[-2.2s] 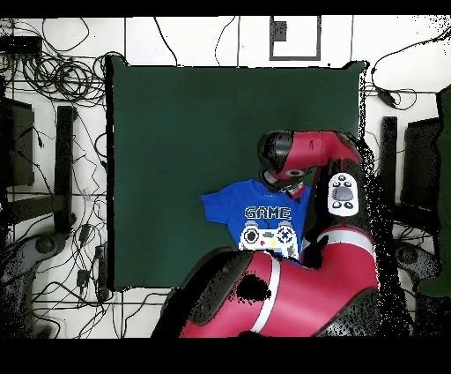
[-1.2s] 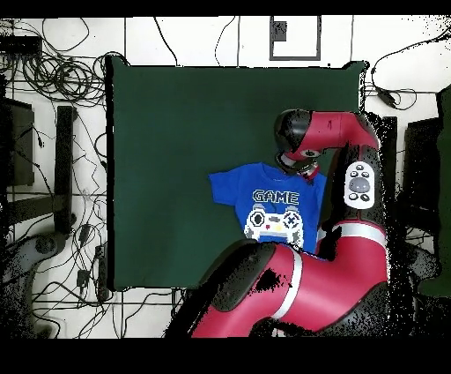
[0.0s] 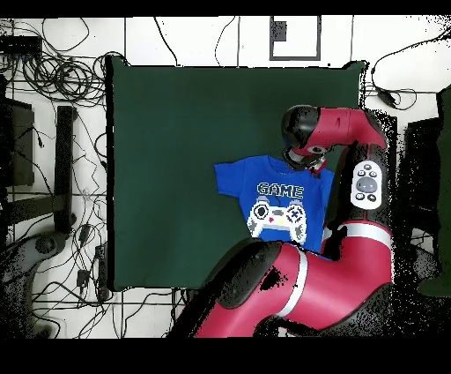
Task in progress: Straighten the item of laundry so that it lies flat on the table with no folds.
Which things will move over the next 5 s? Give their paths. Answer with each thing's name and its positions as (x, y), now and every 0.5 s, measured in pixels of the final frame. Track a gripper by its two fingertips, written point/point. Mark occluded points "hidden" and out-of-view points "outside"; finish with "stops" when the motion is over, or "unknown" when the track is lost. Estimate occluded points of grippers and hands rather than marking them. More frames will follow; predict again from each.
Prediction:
blue printed T-shirt: (280, 208) (293, 195) (300, 190) stops
gripper: (305, 168)/(316, 174) (321, 158)/(333, 164) (333, 155)/(345, 160) (332, 152)/(345, 156) (335, 146)/(348, 151) (332, 152)/(345, 157) (321, 162)/(334, 167) (310, 172)/(323, 178) (296, 185)/(309, 191) (285, 194)/(297, 201) (281, 201)/(292, 209)

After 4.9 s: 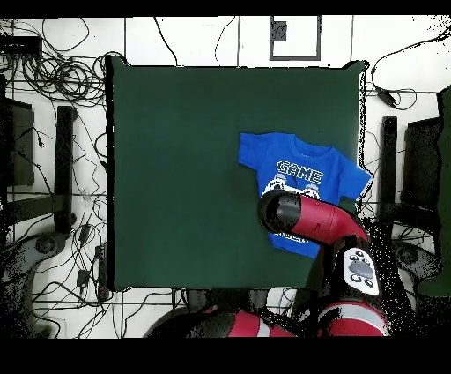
gripper: (281, 201)/(292, 208) (275, 204)/(286, 212) (270, 205)/(281, 213) (262, 204)/(273, 212) (258, 209)/(269, 216) (253, 216)/(265, 222) (256, 218)/(268, 224) (261, 223)/(273, 228) (268, 224)/(280, 230) (268, 224)/(280, 229) (272, 225)/(278, 228)

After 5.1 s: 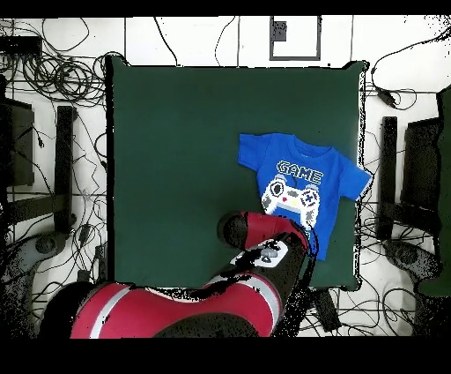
gripper: (275, 226)/(277, 227) (277, 228)/(277, 228) (281, 225)/(281, 225) (292, 217)/(292, 217) (290, 216)/(290, 216) (283, 213)/(283, 213) (280, 217)/(280, 217) (276, 221)/(276, 221) (277, 219)/(277, 219) (284, 219)/(284, 219) (286, 216)/(286, 216)

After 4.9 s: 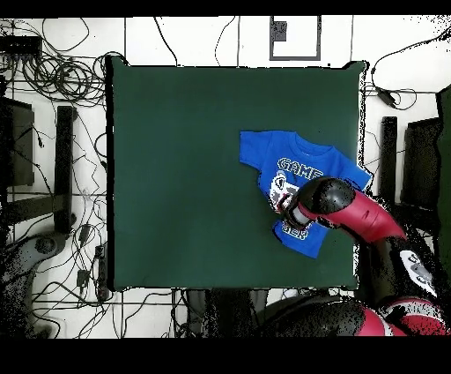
blue printed T-shirt: (303, 186) (304, 185) (305, 183) (306, 183) (307, 182) (308, 181) (309, 180) (309, 179) (311, 179) (319, 178) (327, 180)
gripper: (285, 217)/(285, 217) (291, 213)/(291, 213) (298, 210)/(298, 210) (300, 207)/(300, 207) (303, 205)/(303, 205) (307, 206)/(307, 206) (308, 204)/(308, 204) (310, 204)/(310, 204) (316, 203)/(316, 203) (339, 198)/(339, 198) (356, 198)/(356, 198)

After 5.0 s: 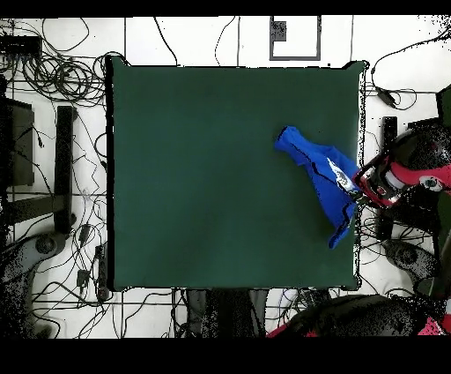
gripper: (359, 196)/(362, 198) (356, 183)/(366, 194) (350, 187)/(359, 197) (354, 178)/(364, 188) (350, 173)/(361, 182) (340, 165)/(352, 173) (341, 160)/(352, 168) (339, 161)/(351, 169) (336, 166)/(347, 174) (334, 168)/(345, 175) (332, 169)/(344, 176)

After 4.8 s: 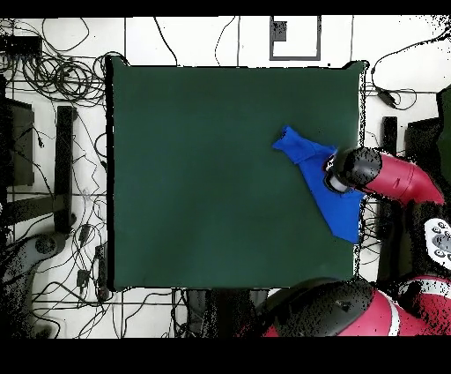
gripper: (333, 168)/(344, 176) (331, 168)/(342, 176) (330, 169)/(341, 176) (330, 170)/(342, 177) (336, 167)/(349, 173) (345, 159)/(359, 165) (351, 146)/(365, 152) (350, 144)/(364, 150) (345, 152)/(358, 158) (341, 154)/(355, 160) (334, 151)/(348, 157)

